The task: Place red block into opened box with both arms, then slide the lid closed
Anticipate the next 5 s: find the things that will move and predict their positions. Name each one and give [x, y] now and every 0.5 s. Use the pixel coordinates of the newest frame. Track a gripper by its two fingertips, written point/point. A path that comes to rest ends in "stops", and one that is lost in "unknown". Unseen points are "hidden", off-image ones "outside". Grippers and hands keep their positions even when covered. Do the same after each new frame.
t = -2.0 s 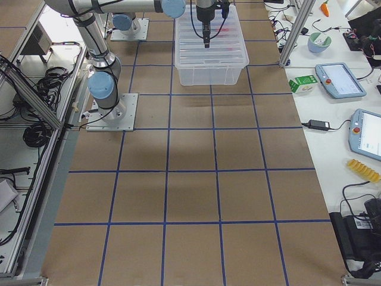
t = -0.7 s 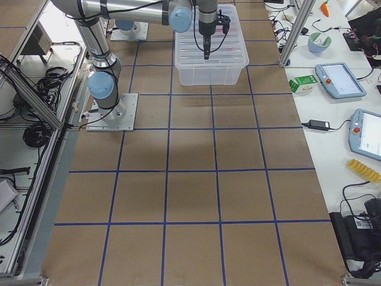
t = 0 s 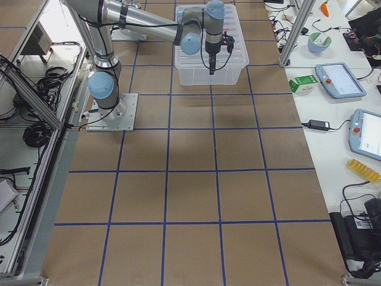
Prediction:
clear plastic box lid: [209, 35] [210, 38] [210, 42] [211, 49] [211, 55] stops
robot's left gripper: outside outside/[211, 0] [212, 4]/[210, 9] [210, 11]/[209, 16] [208, 15]/[208, 18] [212, 7]/[212, 10] outside [210, 5]/[210, 8] [206, 17]/[206, 19] [202, 25]/[202, 28] [201, 29]/[201, 32]
robot's right gripper: [211, 63]/[212, 75] [211, 68]/[212, 79] [213, 75]/[213, 85] [214, 83]/[214, 93] [214, 90]/[214, 100] [214, 91]/[214, 102] [214, 90]/[214, 101] [213, 64]/[212, 77] [208, 35]/[206, 48] [207, 29]/[205, 41] [206, 30]/[205, 42]

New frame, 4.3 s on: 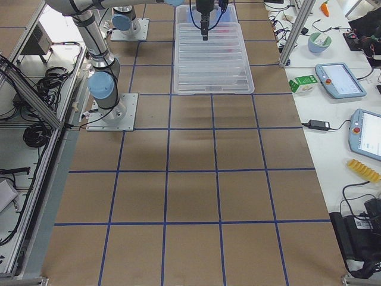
clear plastic box lid: [211, 58] [211, 58] [211, 58] [211, 58] [211, 58] [211, 58] [211, 58] [211, 58] [211, 57] [210, 51] [210, 45]
robot's left gripper: [203, 23]/[203, 26] [201, 28]/[201, 31] [198, 32]/[198, 35] [195, 34]/[195, 36] [201, 23]/[203, 29] outside/[208, 6] outside outside stops
robot's right gripper: [207, 29]/[205, 41] [206, 30]/[205, 41] [206, 31]/[204, 43] [205, 31]/[204, 43] [206, 32]/[204, 43] [209, 40]/[208, 52] [213, 73]/[215, 87] [209, 95]/[212, 108] [207, 98]/[209, 111] [208, 91]/[208, 104] [208, 81]/[207, 94]

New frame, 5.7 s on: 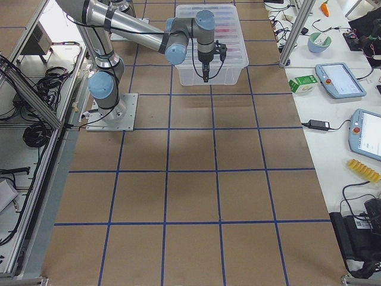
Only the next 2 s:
robot's right gripper: [206, 70]/[206, 82] [208, 59]/[209, 71] [203, 38]/[201, 51] [204, 29]/[202, 41] [204, 29]/[203, 41]

